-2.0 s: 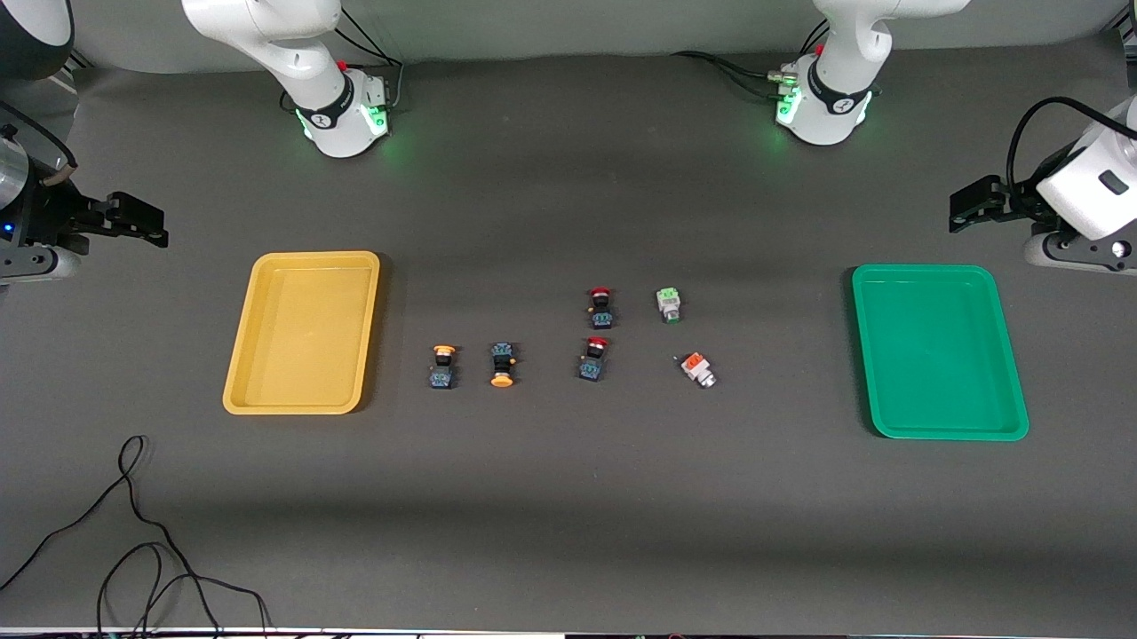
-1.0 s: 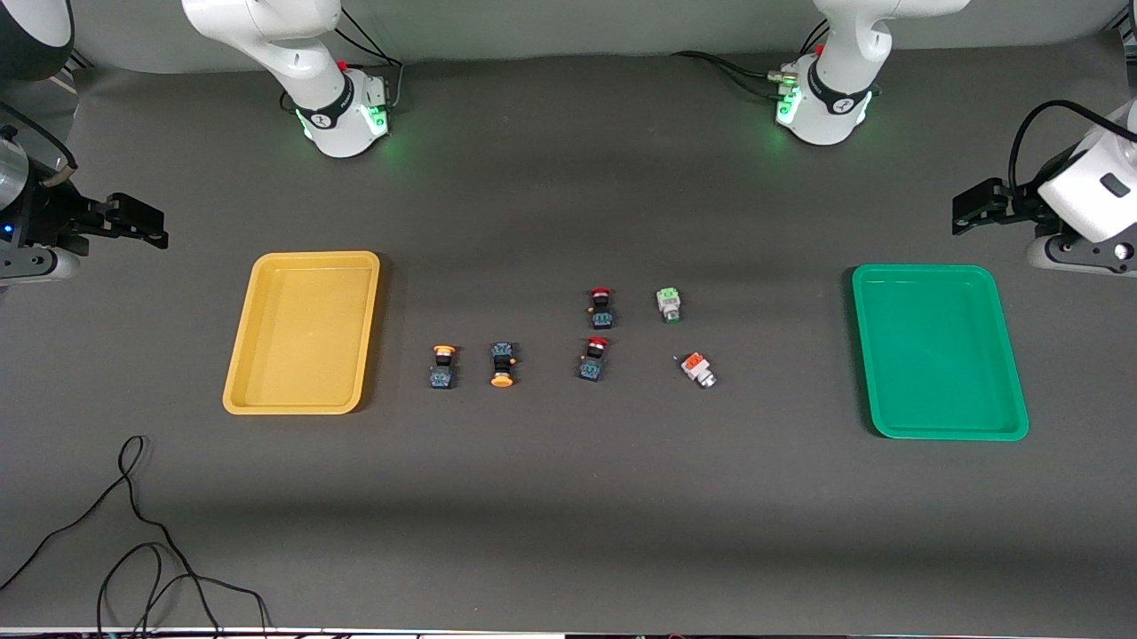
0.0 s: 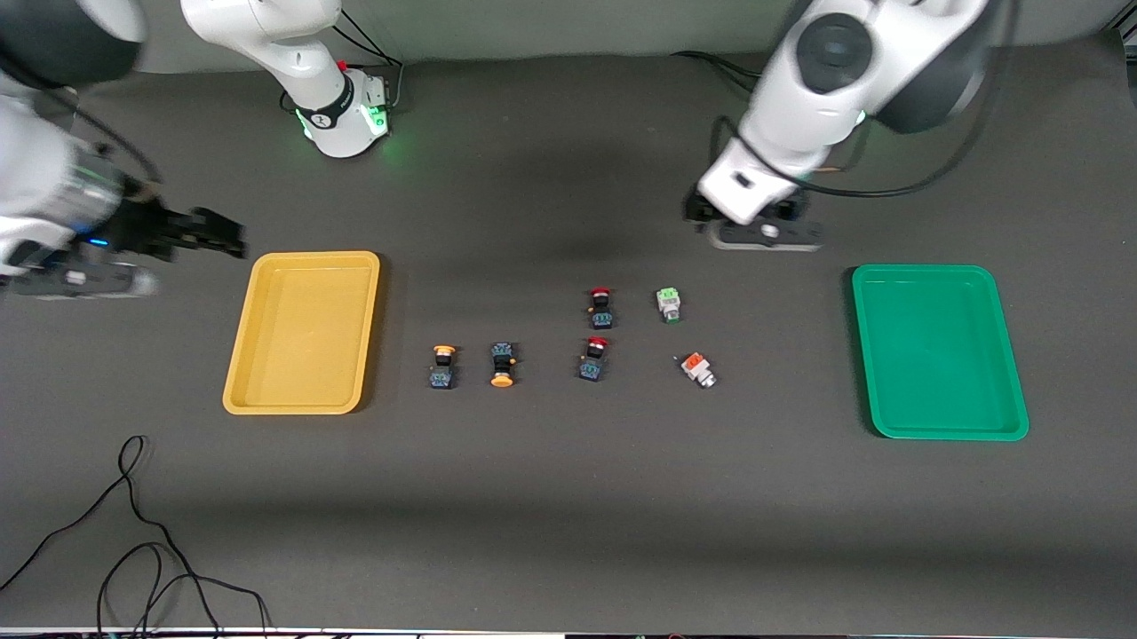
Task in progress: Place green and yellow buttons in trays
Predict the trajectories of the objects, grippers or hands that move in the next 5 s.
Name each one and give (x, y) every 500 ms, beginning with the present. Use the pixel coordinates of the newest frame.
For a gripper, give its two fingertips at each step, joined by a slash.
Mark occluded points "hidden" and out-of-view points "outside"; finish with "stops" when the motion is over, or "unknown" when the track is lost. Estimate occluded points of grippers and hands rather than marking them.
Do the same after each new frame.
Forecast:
yellow-capped black button: (442, 366) (442, 366) (442, 366) (442, 366) (436, 364) (338, 352) (290, 346) (319, 346) stops
green and white button: (668, 304) (668, 304) (668, 304) hidden hidden (725, 312) (935, 322) (943, 359) (908, 362) hidden hidden
robot's left gripper: (705, 229)/(765, 229) (660, 244)/(716, 243) (644, 280)/(691, 280) (648, 293)/(690, 292) (659, 305)/(678, 303) (715, 315)/(738, 309) (935, 306)/(961, 303) (924, 352)/(947, 351) (903, 358)/(930, 358) (958, 337)/(1018, 336) (893, 340)/(955, 337)
robot's right gripper: (172, 255)/(239, 253) (336, 314)/(393, 316) (400, 360)/(448, 361) (429, 370)/(473, 371) (425, 376)/(446, 377) (314, 353)/(340, 354) (287, 355)/(309, 354) (311, 353)/(332, 351) (285, 342)/(334, 337) (302, 331)/(356, 334) (409, 341)/(460, 352)

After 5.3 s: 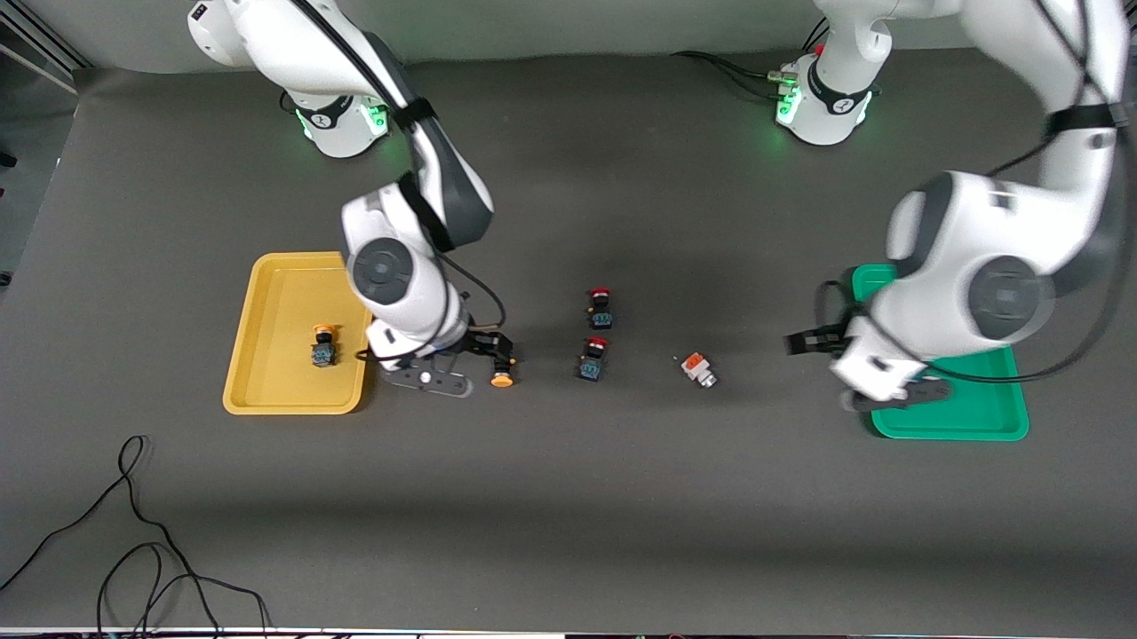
yellow-capped black button: (503, 364) (503, 364) (503, 364) (494, 364) (400, 343) (292, 327) (258, 337) (269, 344) (281, 349) stops
orange and white button: (698, 369) (698, 369) (698, 369) hidden (707, 374) (817, 358) (980, 341) (1002, 350) (966, 350) stops
robot's left gripper: (799, 346)/(856, 337) (711, 349)/(754, 314) (693, 369)/(729, 335) (682, 375)/(714, 346) (697, 379)/(711, 364) (792, 348)/(815, 336) (1014, 322)/(1042, 318) (974, 346)/(998, 345) (951, 345)/(983, 344) (994, 340)/(1052, 340) (1042, 293)/(1113, 293)
robot's right gripper: (447, 347)/(497, 356) (481, 359)/(528, 366) (488, 366)/(526, 373) (496, 373)/(512, 376) (407, 345)/(426, 349) (262, 333)/(281, 334) (248, 350)/(266, 348) (263, 352)/(279, 350) (272, 357)/(289, 355) (258, 364)/(297, 358) (202, 355)/(245, 345)

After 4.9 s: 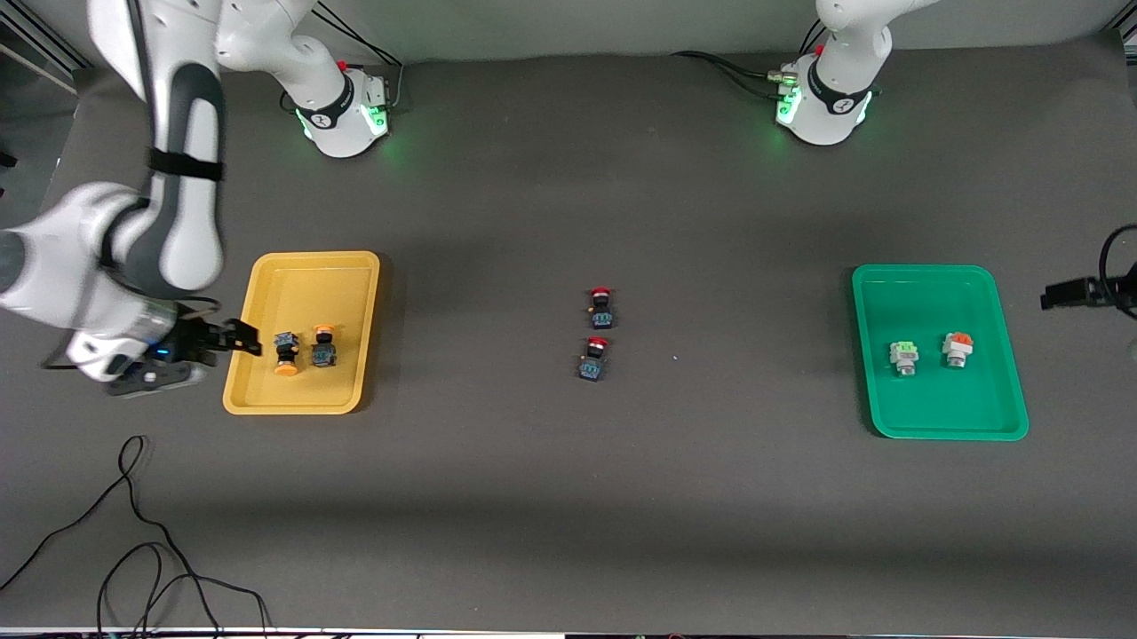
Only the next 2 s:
robot's left gripper: (1046, 304)/(1116, 303) (979, 259)/(1052, 258) (935, 250)/(1007, 250) (941, 240)/(1014, 242) (946, 237)/(1020, 240)
robot's right gripper: (217, 361)/(259, 352) (109, 306)/(162, 297) (59, 264)/(125, 264) (49, 260)/(122, 266) (58, 279)/(132, 282)

